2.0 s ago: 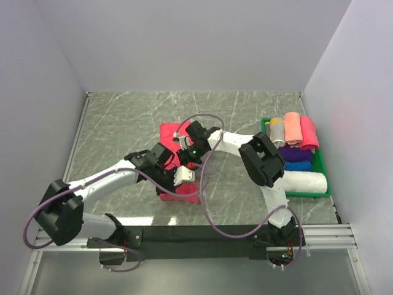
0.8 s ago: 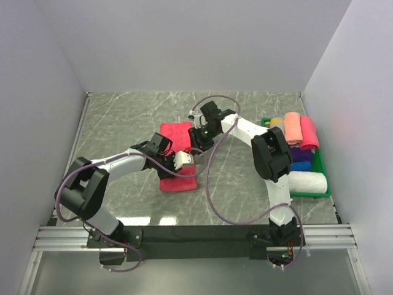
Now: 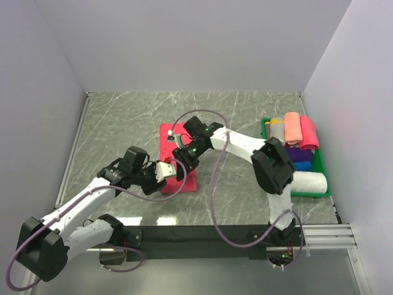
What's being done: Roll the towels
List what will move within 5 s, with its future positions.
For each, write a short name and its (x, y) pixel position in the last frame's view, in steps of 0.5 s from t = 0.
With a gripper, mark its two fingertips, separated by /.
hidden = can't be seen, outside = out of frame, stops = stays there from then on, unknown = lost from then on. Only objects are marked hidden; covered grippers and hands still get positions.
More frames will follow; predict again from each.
red towel: (177, 157) (177, 157) (177, 157) (177, 158) (177, 159) (177, 160) (176, 161) (175, 160) (177, 165) stops
robot's left gripper: (160, 178)/(163, 188) (169, 186)/(170, 198) (174, 182)/(174, 193) (174, 191)/(174, 191) (176, 189)/(176, 189) (176, 189)/(176, 189) (176, 191)/(176, 191) (172, 187)/(172, 188) (143, 165)/(146, 170) (158, 186)/(158, 201) (172, 187)/(170, 200)
robot's right gripper: (178, 180)/(180, 179) (180, 183)/(182, 183) (179, 184)/(181, 183) (190, 163)/(196, 161) (219, 152)/(225, 145) (190, 193)/(191, 180) (185, 198)/(185, 186) (185, 190)/(185, 190) (186, 197)/(186, 197) (184, 197)/(184, 197) (182, 195)/(182, 195)

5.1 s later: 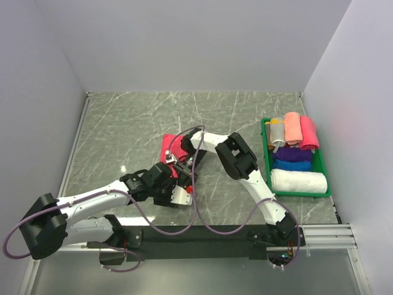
robot's left gripper: (172, 186)/(170, 199) (171, 193)/(171, 193) (171, 189)/(171, 189) (172, 187)/(172, 187) (173, 187)/(173, 187) (173, 187)/(173, 187) (173, 187)/(173, 187) (172, 186)/(172, 186) (167, 179)/(169, 179) (125, 134)/(135, 141) (140, 150)/(149, 170)
robot's right gripper: (181, 195)/(181, 195) (182, 189)/(184, 189) (210, 153)/(213, 152) (211, 161)/(215, 156) (184, 201)/(186, 186) (182, 196)/(184, 182) (177, 191)/(178, 175) (181, 193)/(181, 181) (179, 184)/(179, 184) (180, 188)/(180, 188) (180, 188)/(180, 188)

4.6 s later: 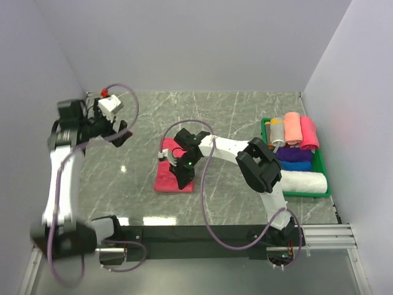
red towel: (174, 165) (175, 167) (176, 167) (176, 167) (178, 169) (178, 168) (177, 169) (174, 170) (172, 175) (171, 182) (172, 182)
robot's left gripper: (117, 119)/(132, 133) (148, 169)/(152, 187) (167, 182)/(167, 198) (170, 186)/(170, 187) (172, 189)/(172, 190) (173, 186)/(173, 187) (173, 187)/(173, 187) (172, 187)/(173, 188) (154, 170)/(157, 174) (148, 174)/(151, 187) (163, 186)/(164, 201)
robot's right gripper: (180, 188)/(180, 188) (180, 189)/(180, 188) (180, 189)/(180, 189) (180, 188)/(181, 188) (204, 152)/(209, 149) (220, 172)/(223, 166) (188, 191)/(189, 180) (186, 184)/(186, 184) (183, 188)/(183, 188) (182, 195)/(182, 195) (180, 196)/(180, 196)

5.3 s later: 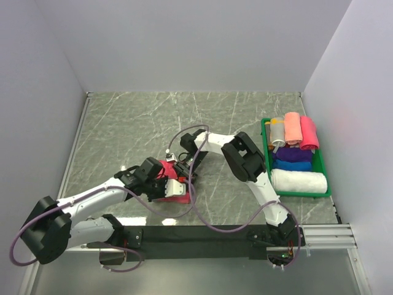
robot's left gripper: (166, 193)/(165, 196) (168, 194)/(168, 196) (170, 190)/(170, 191) (170, 190)/(170, 190) (169, 189)/(170, 190) (166, 180)/(167, 183) (138, 157)/(142, 164) (157, 177)/(158, 192) (172, 176)/(172, 191) (172, 185)/(172, 188) (173, 182)/(173, 185)
robot's right gripper: (181, 195)/(182, 195) (209, 158)/(214, 154) (222, 170)/(225, 164) (182, 196)/(183, 183) (178, 196)/(178, 187) (178, 189)/(178, 189) (178, 187)/(178, 187) (180, 186)/(180, 186) (180, 185)/(180, 185) (182, 181)/(184, 180) (212, 142)/(216, 139)

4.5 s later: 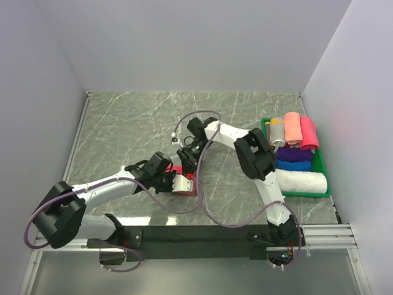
robot's left gripper: (172, 185)/(172, 188) (173, 182)/(173, 184) (173, 179)/(173, 180) (173, 179)/(174, 180) (171, 176)/(172, 178) (141, 156)/(146, 163) (165, 169)/(166, 186) (173, 177)/(173, 183) (175, 177)/(174, 181) (175, 175)/(175, 177) (176, 182)/(177, 182)
robot's right gripper: (184, 179)/(186, 178) (213, 143)/(217, 139) (207, 168)/(210, 163) (179, 183)/(181, 172) (180, 179)/(180, 179) (181, 176)/(181, 176) (182, 176)/(182, 176) (183, 179)/(183, 178) (212, 151)/(216, 147) (219, 163)/(222, 156) (188, 189)/(189, 177)

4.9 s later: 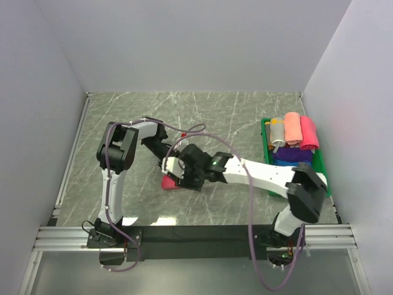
red towel: (181, 179) (180, 183) (179, 186) (178, 186) (188, 183) (247, 166) (289, 161) (300, 164) stops
robot's left gripper: (176, 180)/(177, 181) (176, 185)/(176, 185) (174, 185)/(175, 184) (171, 184)/(172, 183) (142, 163)/(146, 168) (155, 146)/(158, 156) (164, 148)/(166, 158) (164, 152)/(166, 161) (163, 152)/(165, 162) (147, 139)/(154, 146) (121, 135)/(139, 141)
robot's right gripper: (190, 186)/(191, 174) (181, 191)/(181, 179) (180, 193)/(180, 181) (178, 190)/(178, 181) (189, 185)/(189, 178) (241, 154)/(243, 146) (298, 166)/(301, 159) (299, 165)/(301, 158) (300, 164)/(302, 151) (289, 151)/(299, 131) (230, 143)/(245, 134)

